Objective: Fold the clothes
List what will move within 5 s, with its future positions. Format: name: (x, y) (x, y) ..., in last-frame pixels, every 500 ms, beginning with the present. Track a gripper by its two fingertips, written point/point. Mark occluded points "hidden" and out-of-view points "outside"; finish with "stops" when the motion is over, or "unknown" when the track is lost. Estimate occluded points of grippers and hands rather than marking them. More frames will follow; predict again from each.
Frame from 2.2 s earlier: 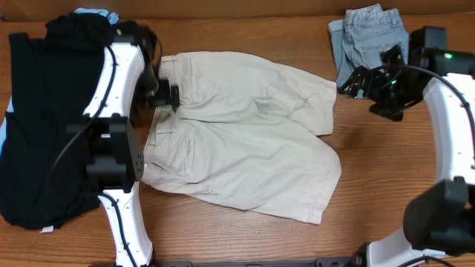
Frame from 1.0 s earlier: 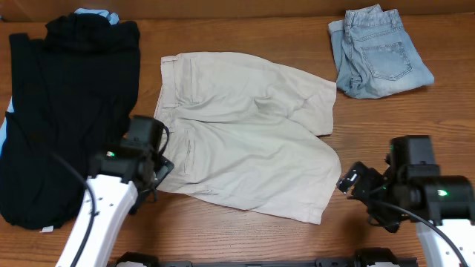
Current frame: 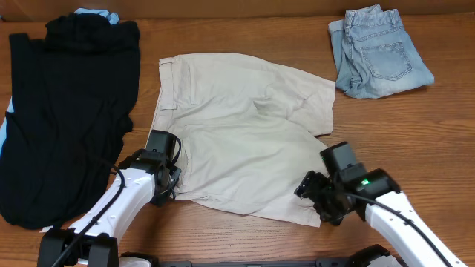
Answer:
beige shorts: (243, 137) (243, 137) (242, 139) (243, 132) (245, 116) (248, 123) (248, 116) (245, 105) (241, 96) (237, 93) (234, 93)
robot's left gripper: (164, 189)/(166, 184) (164, 188)/(166, 184) (166, 189)/(167, 188) (164, 168)/(164, 167) (145, 141)/(145, 140) (146, 141)/(146, 141) (152, 111)/(153, 111) (157, 90)/(158, 90) (143, 87)/(155, 74) (118, 97)/(146, 72) (121, 111)/(153, 93)
robot's right gripper: (296, 194)/(317, 212) (307, 209)/(327, 228) (309, 220)/(318, 228) (322, 196)/(322, 196) (351, 155)/(351, 156) (359, 158)/(360, 159) (330, 97)/(330, 97) (323, 72)/(323, 72) (319, 43)/(327, 46) (307, 72)/(339, 82) (279, 111)/(309, 119)

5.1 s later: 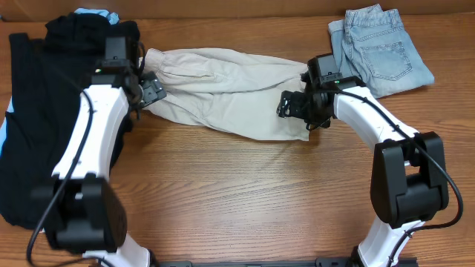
beige shorts: (234, 93) (234, 93) (233, 95) (230, 116) (230, 123) (232, 124) (232, 124) (233, 123) stops
robot's left gripper: (124, 109)/(156, 92) (149, 101)/(153, 99) (154, 111)/(154, 111) (155, 155)/(155, 155) (158, 160)/(159, 160) (145, 125)/(151, 123) (143, 145)/(147, 144) (140, 169)/(149, 163) (138, 161)/(155, 152) (138, 150)/(158, 142) (148, 144)/(165, 137)
robot's right gripper: (278, 112)/(307, 120) (278, 119)/(305, 125) (279, 120)/(305, 126) (284, 137)/(309, 143) (287, 134)/(314, 140) (286, 103)/(315, 104) (281, 108)/(312, 110) (279, 109)/(310, 110) (279, 111)/(310, 112) (280, 113)/(311, 114) (280, 115)/(311, 116)

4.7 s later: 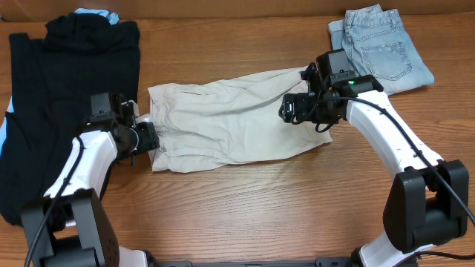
beige shorts: (236, 122) (236, 122) (236, 122) (236, 122) (236, 121) (230, 123) (222, 125) (221, 125) (238, 130) stops
robot's left gripper: (139, 146)/(159, 138) (149, 141)/(167, 135) (144, 138)/(163, 131) (147, 142)/(164, 136) (154, 137)/(158, 136) (153, 143)/(154, 142) (131, 100)/(132, 100) (176, 92)/(177, 92) (239, 91)/(240, 91) (242, 112)/(268, 114) (187, 81)/(226, 79)
robot's right gripper: (280, 114)/(311, 116) (281, 115)/(311, 117) (281, 116)/(312, 117) (281, 116)/(312, 117) (281, 115)/(311, 116) (282, 105)/(309, 106) (286, 110)/(286, 110) (278, 121)/(278, 121) (278, 121)/(278, 121) (289, 116)/(293, 117) (281, 102)/(306, 109)

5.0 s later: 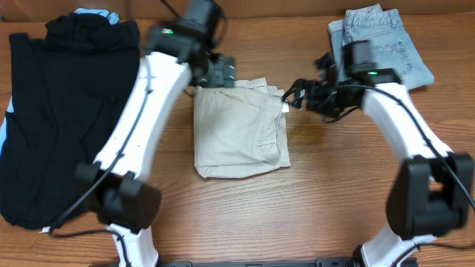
beige shorts: (240, 129) (240, 129) (217, 130) (223, 102) (273, 65) (347, 28) (378, 23) (380, 40) stops
robot's left gripper: (187, 81)/(226, 79) (150, 85)/(190, 81) (150, 87)/(190, 82) (148, 86)/(188, 82) (144, 83)/(185, 79) (145, 86)/(185, 82) (150, 101)/(188, 98) (151, 98)/(189, 95) stops
robot's right gripper: (281, 102)/(306, 109) (266, 118)/(290, 129) (240, 125)/(246, 128) (225, 103)/(226, 104) (311, 18)/(310, 20) (395, 3)/(394, 6) (407, 9)/(407, 12) (407, 63)/(404, 96) (443, 40)/(449, 69) (469, 46)/outside (453, 67)/outside

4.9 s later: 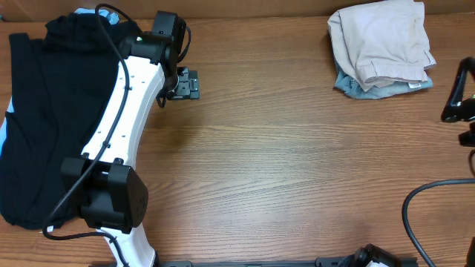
robot's left gripper: (151, 97)/(189, 94) (151, 97)/(189, 93) (151, 97)/(189, 94) (151, 97)/(189, 93) (151, 97)/(189, 93) (156, 95)/(194, 93) (136, 77)/(187, 75) (132, 133)/(171, 129) (129, 153)/(165, 148) (120, 161)/(154, 153) (120, 162)/(154, 153)
robot's right gripper: (464, 62)/outside (363, 99)/(415, 83) (328, 148)/(367, 136) (325, 157)/(362, 148) stops

